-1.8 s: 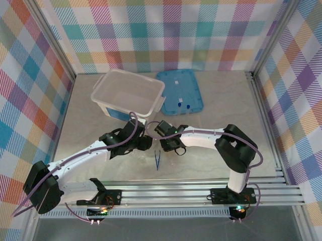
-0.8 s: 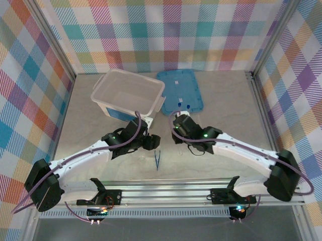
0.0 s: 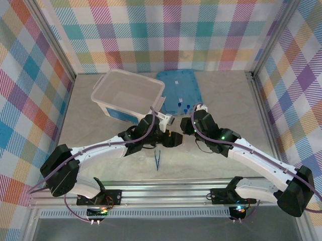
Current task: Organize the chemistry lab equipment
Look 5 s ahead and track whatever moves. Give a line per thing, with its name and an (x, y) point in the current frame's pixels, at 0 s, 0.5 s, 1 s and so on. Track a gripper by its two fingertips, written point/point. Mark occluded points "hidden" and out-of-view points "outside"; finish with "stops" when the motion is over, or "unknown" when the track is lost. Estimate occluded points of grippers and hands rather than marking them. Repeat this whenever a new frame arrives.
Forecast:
test tube with blue cap: (184, 125) (185, 126) (186, 125) (186, 125) (185, 125) (183, 126) (182, 127) (184, 124) (193, 121) (200, 121) hidden
robot's left gripper: (177, 136)/(184, 138) (183, 135)/(189, 137) (186, 135)/(189, 136) (187, 136)/(188, 136) (182, 138)/(184, 139) (178, 137)/(180, 138) (178, 137)/(179, 138) (174, 135)/(182, 140) (168, 127)/(177, 132) (153, 127)/(164, 132) (149, 127)/(160, 131)
robot's right gripper: (183, 121)/(186, 122) (184, 121)/(187, 122) (186, 119)/(189, 120) (186, 119)/(191, 121) (200, 108)/(209, 112) (184, 116)/(191, 119) (182, 118)/(186, 119) (183, 119)/(185, 119) (197, 112)/(199, 112) (202, 110)/(204, 110) (201, 106)/(203, 106)

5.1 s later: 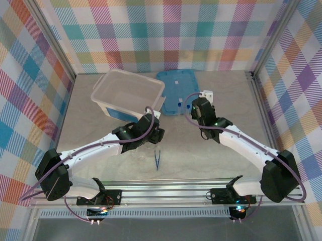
robot's left gripper: (149, 127)/(160, 131) (149, 127)/(160, 131) (148, 127)/(160, 131) (149, 127)/(160, 131) (149, 127)/(160, 131) (148, 127)/(160, 131) (141, 127)/(153, 130) (137, 135)/(149, 138) (142, 138)/(151, 141) (146, 137)/(154, 139) (147, 138)/(154, 140)
robot's right gripper: (200, 105)/(202, 105) (198, 106)/(200, 106) (200, 106)/(202, 106) (199, 106)/(202, 106) (197, 107)/(202, 108) (198, 105)/(207, 106) (199, 106)/(209, 107) (183, 127)/(191, 125) (182, 137)/(189, 134) stops

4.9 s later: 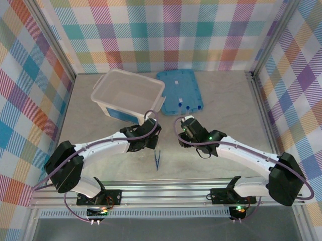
clear glass beaker: (153, 144) (154, 138) (155, 133) (158, 121) (153, 103) hidden hidden hidden hidden hidden hidden
robot's left gripper: (147, 137)/(154, 139) (149, 138)/(153, 139) (151, 134)/(155, 135) (154, 118)/(157, 119) (151, 98)/(155, 99) (139, 90)/(142, 91) (141, 94)/(144, 94) (145, 96)/(148, 96) (148, 96)/(151, 97) (148, 99)/(151, 99) (148, 100)/(151, 100)
robot's right gripper: (181, 137)/(188, 135) (181, 137)/(188, 135) (181, 137)/(188, 135) (181, 136)/(188, 134) (178, 132)/(186, 130) stops

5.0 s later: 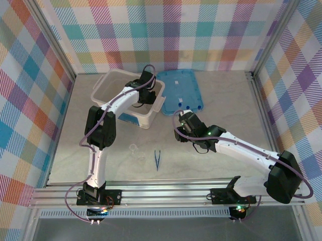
robot's left gripper: (148, 100)/(151, 100) (147, 100)/(153, 100) (144, 95)/(153, 96) (138, 95)/(148, 96) (133, 120)/(145, 122) (124, 137)/(136, 139) (125, 147)/(136, 147) (129, 147)/(137, 148) (130, 148)/(137, 148) (131, 146)/(137, 146) (129, 129)/(135, 129)
robot's right gripper: (177, 132)/(184, 130) (177, 132)/(184, 130) (177, 132)/(184, 130) (174, 131)/(182, 129) (170, 132)/(179, 129) (160, 131)/(170, 127) (157, 131)/(167, 126) stops

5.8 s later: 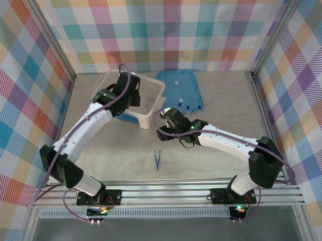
robot's left gripper: (128, 95)/(134, 95) (132, 99)/(137, 99) (133, 101)/(138, 101) (137, 99)/(141, 99) (135, 99)/(140, 99) (135, 99)/(139, 99) (135, 99)/(143, 98) (132, 97)/(142, 97) (125, 93)/(137, 92) (124, 121)/(136, 122) (128, 141)/(140, 144)

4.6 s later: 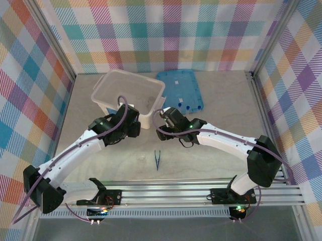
robot's left gripper: (124, 125)/(136, 127) (130, 143)/(141, 145) (135, 151)/(146, 154) (135, 154)/(146, 157) (136, 155)/(146, 158) (136, 155)/(144, 157) (133, 138)/(142, 140) (115, 109)/(124, 110) (115, 91)/(123, 91) (115, 95)/(122, 94) (115, 96)/(122, 95)
robot's right gripper: (160, 132)/(171, 127) (159, 128)/(173, 122) (163, 127)/(177, 122) (163, 129)/(177, 124) (163, 130)/(177, 125) (163, 130)/(177, 125) (162, 130)/(176, 125) (161, 130)/(175, 125) (161, 131)/(175, 127) (162, 132)/(176, 127) (164, 134)/(177, 129)

